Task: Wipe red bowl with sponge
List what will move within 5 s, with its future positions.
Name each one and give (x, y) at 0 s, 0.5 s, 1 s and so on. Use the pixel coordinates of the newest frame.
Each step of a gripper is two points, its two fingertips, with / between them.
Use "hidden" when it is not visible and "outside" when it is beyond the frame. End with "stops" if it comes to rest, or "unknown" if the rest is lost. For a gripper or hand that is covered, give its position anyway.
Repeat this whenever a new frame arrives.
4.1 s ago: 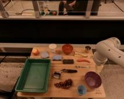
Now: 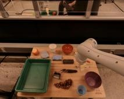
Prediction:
robot's right gripper: (81, 69)/(74, 57) (75, 68)/(69, 56) (68, 65)/(62, 54) (65, 63)/(59, 53) (60, 62)/(55, 52) (59, 61)/(56, 51) (58, 62)/(57, 52) (58, 62)/(57, 52) (58, 62)/(57, 52) (59, 61)/(58, 53) (60, 59)/(59, 54)

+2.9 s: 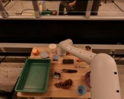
blue sponge: (58, 58) (58, 58) (58, 58) (57, 58) (58, 58) (58, 57) (59, 52) (60, 51) (62, 51) (64, 50) (65, 49)
robot's right gripper: (59, 62)/(57, 52) (58, 62)/(57, 52) (58, 62)/(57, 52) (59, 61)/(58, 52) (60, 59)/(59, 54) (60, 58)/(59, 53) (61, 54)/(61, 48) (66, 51)/(65, 45) (67, 48)/(66, 41) (68, 49)/(68, 44) (69, 46)/(69, 46)

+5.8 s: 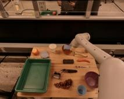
blue sponge: (68, 47) (68, 48) (68, 48) (68, 48) (68, 47) (68, 47) (69, 48) (70, 48) (69, 47) (67, 45) (66, 45)
robot's right gripper: (71, 46)/(71, 46) (71, 46)/(71, 46) (70, 47)/(70, 46) (71, 45)/(71, 45) (71, 45)/(70, 44) (71, 46)/(70, 45) (71, 47)/(71, 46) (73, 47)/(73, 47) (71, 45)/(71, 45) (69, 44)/(69, 43) (69, 44)/(69, 43)

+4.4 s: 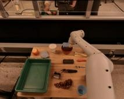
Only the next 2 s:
blue sponge: (67, 45) (66, 45) (66, 46) (67, 47) (69, 48)
robot's right gripper: (69, 44)/(69, 43) (69, 44)/(69, 43) (69, 45)/(69, 44) (70, 46)/(69, 45) (72, 46)/(72, 46)

